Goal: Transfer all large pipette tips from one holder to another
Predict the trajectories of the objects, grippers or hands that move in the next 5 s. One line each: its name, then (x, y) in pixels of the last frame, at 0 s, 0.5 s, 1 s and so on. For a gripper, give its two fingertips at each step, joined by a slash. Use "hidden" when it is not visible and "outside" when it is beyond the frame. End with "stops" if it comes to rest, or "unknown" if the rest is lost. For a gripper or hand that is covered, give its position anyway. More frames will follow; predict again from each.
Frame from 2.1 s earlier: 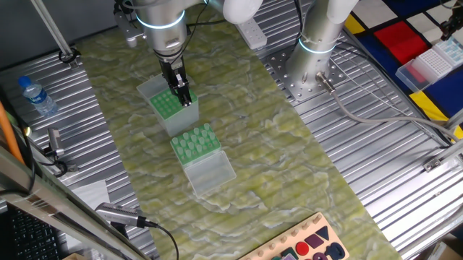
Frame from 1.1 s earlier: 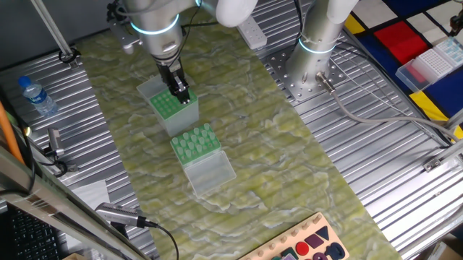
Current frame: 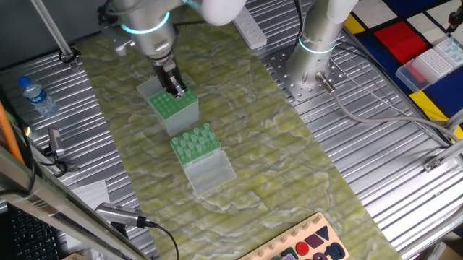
gripper: (176, 98)/(176, 98) (162, 120)/(162, 120) (164, 133)/(164, 133) (166, 135)/(166, 135) (166, 136)/(166, 136) (164, 135)/(164, 135) (166, 136)/(166, 136) (169, 142)/(167, 137) (172, 144)/(170, 138) (175, 143)/(173, 137) (175, 142)/(174, 139)

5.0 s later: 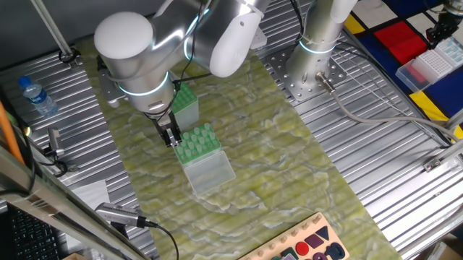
translucent large pipette tip: (179, 147) (179, 148) (174, 144) (170, 140) (165, 133) (162, 126) (161, 115) (164, 101) (167, 84) (173, 72) (174, 69)
gripper: (175, 142)/(174, 139) (175, 142)/(174, 139) (172, 136)/(171, 133) (166, 131)/(165, 128) (160, 122)/(159, 119) (156, 115)/(155, 112) (156, 106)/(155, 104) (156, 92)/(154, 89) (162, 69)/(160, 67) (169, 57)/(168, 55) (171, 54)/(169, 52)

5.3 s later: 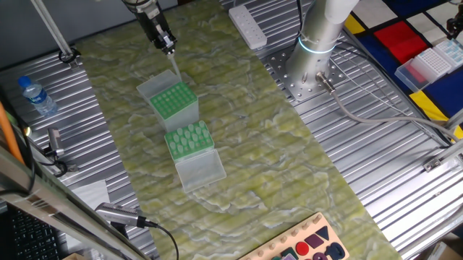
translucent large pipette tip: (175, 67) (174, 68) (174, 69) (176, 72) (178, 75) (181, 82) (184, 92) stops
gripper: (169, 55)/(168, 53) (168, 57)/(166, 55) (169, 57)/(167, 55) (171, 60)/(169, 58) (173, 63)/(171, 61) (175, 67)/(171, 64) (171, 87)/(164, 78) (166, 117)/(159, 107) (163, 138)/(157, 128) (165, 146)/(159, 135) (168, 150)/(163, 140)

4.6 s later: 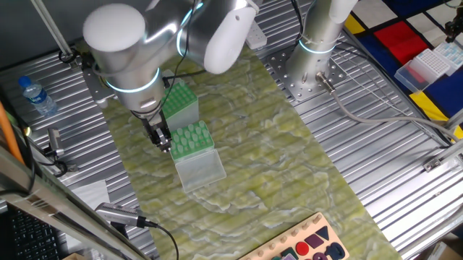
translucent large pipette tip: (176, 150) (176, 150) (176, 150) (176, 150) (176, 150) (176, 149) (173, 146) (170, 142) (167, 138) (166, 132) (165, 126)
gripper: (165, 147)/(160, 136) (169, 150)/(163, 140) (171, 151)/(165, 140) (172, 147)/(169, 141) (172, 148)/(170, 142) (172, 146)/(170, 144) (170, 145)/(169, 143) (165, 134)/(164, 132) (159, 128)/(158, 126) (160, 122)/(159, 119) (158, 114)/(157, 112)

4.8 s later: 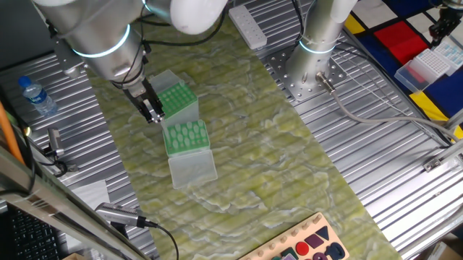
translucent large pipette tip: (165, 129) (165, 122) (166, 119) (169, 108) (171, 96) (173, 84) (174, 75) (178, 72) (181, 70) stops
gripper: (159, 117)/(158, 115) (160, 111)/(159, 109) (162, 106)/(161, 104) (164, 97)/(162, 95) (165, 86)/(164, 84) (168, 72)/(166, 70) (170, 60)/(168, 58) (173, 58)/(172, 56) (177, 57)/(176, 56) stops

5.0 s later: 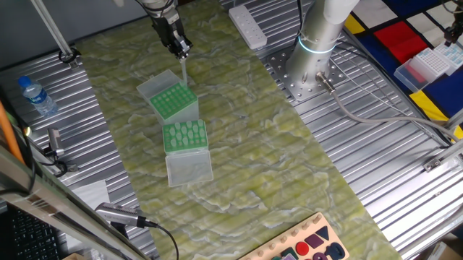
translucent large pipette tip: (184, 72) (184, 72) (183, 71) (183, 70) (183, 71) (183, 72) (184, 74) (185, 79) (187, 90) (187, 95) (187, 95)
gripper: (181, 58)/(179, 57) (180, 59)/(179, 57) (180, 58)/(178, 56) (179, 57)/(177, 56) (179, 57)/(178, 56) (181, 60)/(179, 58) (181, 61)/(179, 60) (183, 64)/(180, 62) (181, 75)/(177, 71) (177, 101)/(172, 97) (172, 123)/(168, 119)

